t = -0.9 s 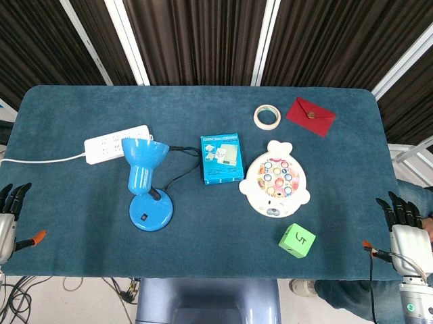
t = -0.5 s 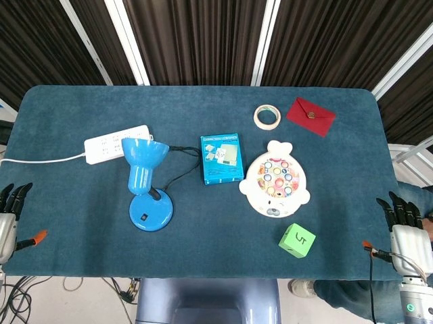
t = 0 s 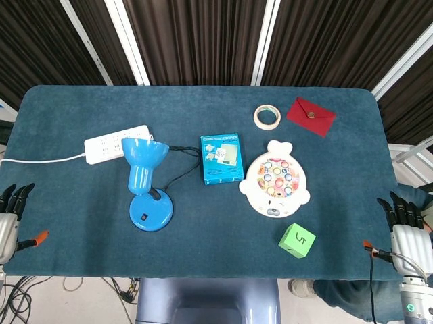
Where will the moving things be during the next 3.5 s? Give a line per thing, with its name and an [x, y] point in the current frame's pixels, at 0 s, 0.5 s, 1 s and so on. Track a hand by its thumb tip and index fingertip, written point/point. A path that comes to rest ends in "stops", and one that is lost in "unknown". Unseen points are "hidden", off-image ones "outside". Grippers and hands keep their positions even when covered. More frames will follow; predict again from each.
left robot hand: [47, 232]/[34, 184] [59, 230]/[52, 187] [106, 238]/[116, 207] [126, 243]/[142, 215] [128, 243]/[146, 216] [129, 243]/[146, 216] [129, 241]/[146, 216] [85, 222]/[87, 190]

